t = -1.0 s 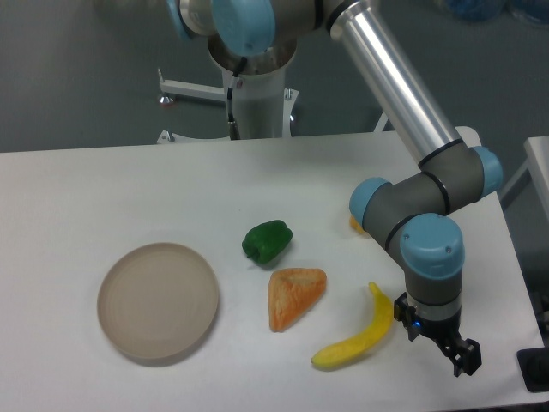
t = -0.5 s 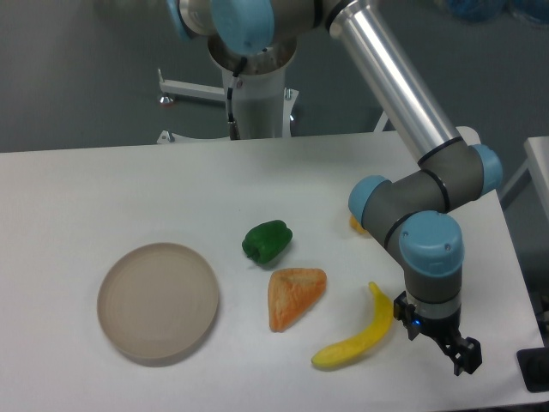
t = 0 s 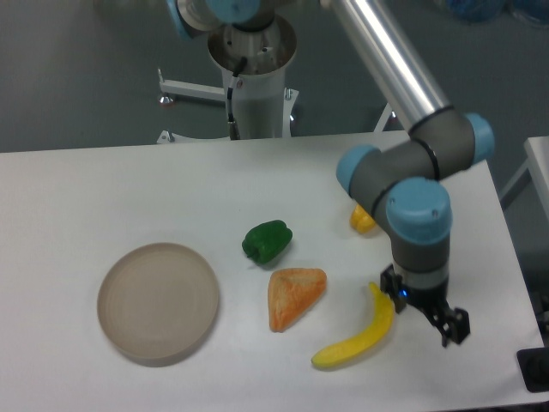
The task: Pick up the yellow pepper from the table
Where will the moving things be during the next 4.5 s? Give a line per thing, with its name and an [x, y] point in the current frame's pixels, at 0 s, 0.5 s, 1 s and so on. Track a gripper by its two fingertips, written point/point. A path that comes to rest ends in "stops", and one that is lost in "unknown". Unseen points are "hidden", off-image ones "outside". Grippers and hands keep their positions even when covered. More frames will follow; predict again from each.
yellow pepper: [370, 212] [370, 212] [370, 212] [370, 212] [370, 212] [370, 212] [369, 213] [375, 223] [377, 253] [374, 264]
gripper: [447, 348]/[404, 316] [433, 265]/[392, 237] [407, 222]/[375, 191] [395, 217]/[364, 187] [391, 217]/[361, 187] [388, 218]/[358, 189] [380, 213]/[365, 198] [392, 220]/[378, 207] [390, 261]/[374, 246] [389, 266]/[373, 251]

